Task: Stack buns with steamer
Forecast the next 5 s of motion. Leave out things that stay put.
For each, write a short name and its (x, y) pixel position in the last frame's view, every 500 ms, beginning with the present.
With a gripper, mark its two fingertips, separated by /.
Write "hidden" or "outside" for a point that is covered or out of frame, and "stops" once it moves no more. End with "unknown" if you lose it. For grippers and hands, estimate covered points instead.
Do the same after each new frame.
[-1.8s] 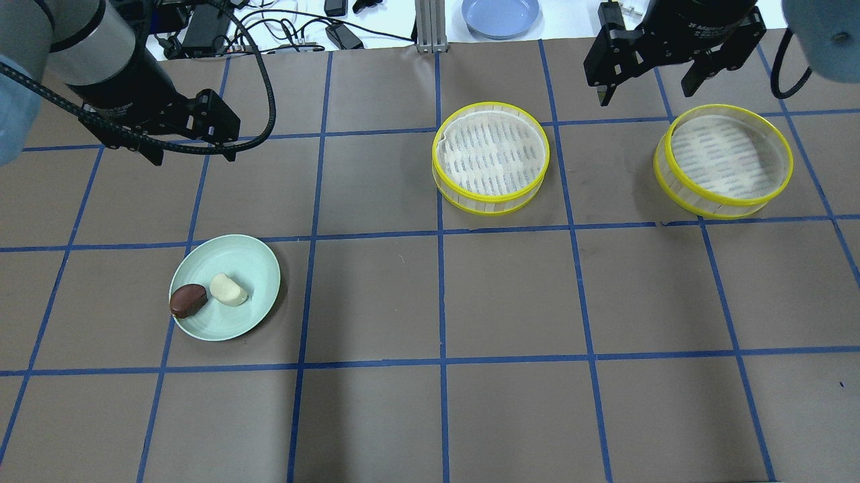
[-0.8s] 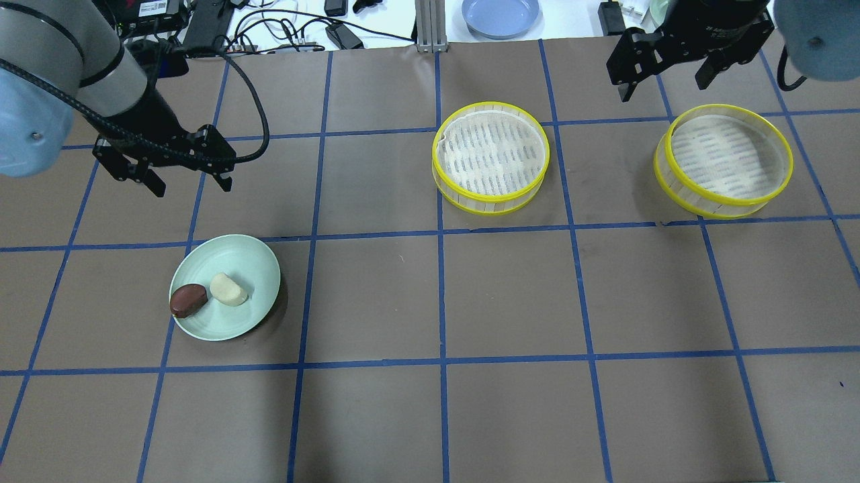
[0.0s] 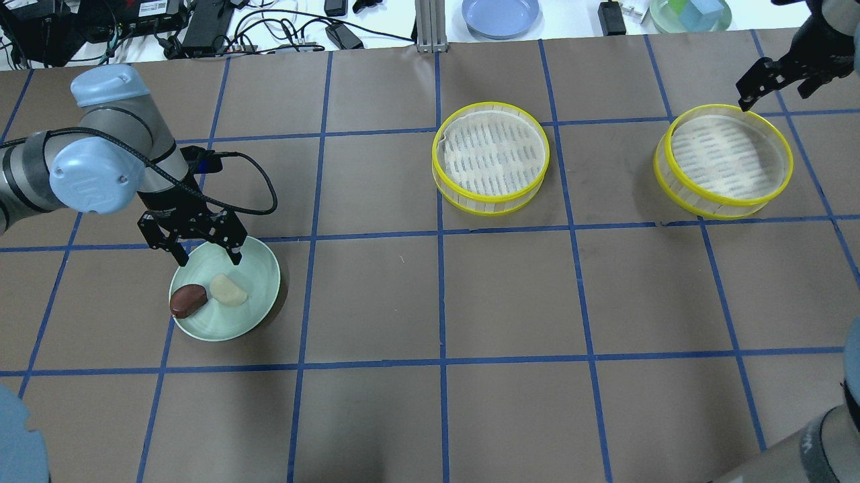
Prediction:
white bun: (228, 290) (228, 290) (230, 290) (224, 237) (288, 206) (362, 177) (436, 149) (454, 147) (455, 153) (456, 158) hidden
yellow-rimmed steamer basket: (723, 161) (723, 161) (723, 161) (723, 161) (726, 160) (729, 159) (733, 157) (711, 147) (681, 135) (634, 121) (553, 123)
robot's left gripper: (188, 263)/(237, 261) (209, 284)/(248, 282) (225, 285)/(238, 284) (220, 236)/(224, 236) (280, 150)/(283, 149) (383, 108)/(386, 106) (440, 132)/(443, 131) (450, 145)/(457, 140) (437, 141)/(470, 115) (381, 128)/(424, 108) (270, 149)/(318, 150)
robot's right gripper: (744, 106)/(800, 95) (766, 124)/(817, 113) (761, 138)/(804, 128) (762, 144)/(798, 135) (769, 153)/(789, 148) (787, 157)/(791, 156) (794, 143)/(798, 142) (781, 128)/(786, 127) (765, 124)/(770, 123) (697, 112)/(703, 112) (595, 115)/(600, 116)

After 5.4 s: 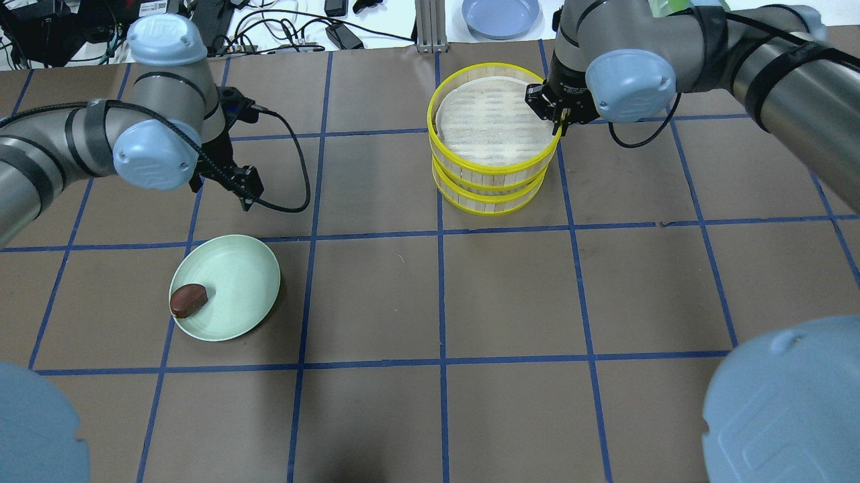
brown bun: (188, 301) (188, 301) (188, 301) (189, 301) (192, 302) (193, 297) (200, 269) (237, 216) (316, 149) (408, 119) (455, 122)
robot's left gripper: (202, 190)/(249, 206) (172, 265)/(212, 281) (174, 292)/(213, 306) (173, 291)/(211, 305) (176, 293)/(212, 305) (186, 291)/(204, 297) (202, 269)/(207, 271) (226, 213)/(230, 213) (311, 138)/(316, 137) (412, 103)/(415, 100) (456, 117)/(460, 113)
robot's right gripper: (558, 130)/(563, 131) (552, 135)/(556, 135) (555, 137)/(559, 138) (556, 139)/(560, 140) (554, 139)/(559, 139) (551, 139)/(556, 140) (552, 144)/(556, 144) (550, 143)/(562, 145) (552, 126)/(592, 129) (585, 140)/(650, 128) (586, 136)/(653, 117)

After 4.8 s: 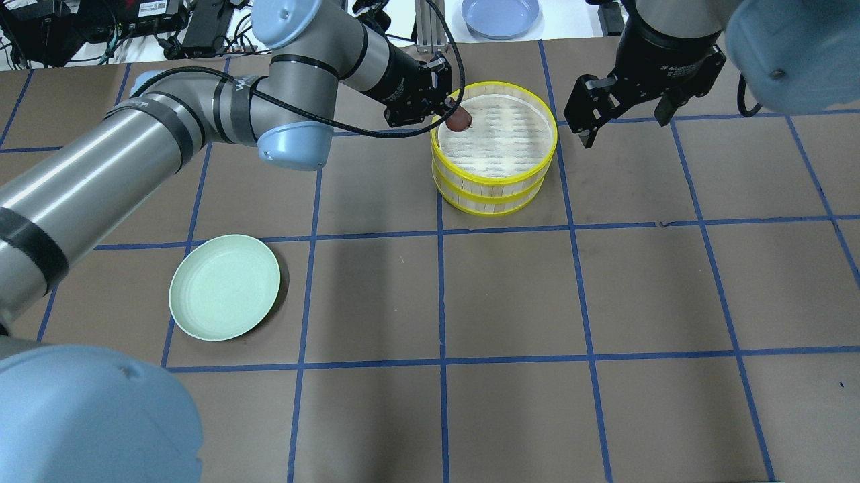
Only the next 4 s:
robot's left gripper: (448, 113)/(451, 110) (451, 123)/(467, 106) (426, 111)/(464, 75) (311, 98)/(362, 86) (232, 120)/(290, 123) (220, 161)/(280, 166) stops
robot's right gripper: (587, 141)/(655, 122) (594, 127)/(662, 110) (595, 127)/(662, 110) (595, 119)/(664, 105) (595, 106)/(665, 94) (596, 107)/(665, 95) (598, 107)/(668, 95) (606, 103)/(676, 93) (606, 104)/(677, 96)

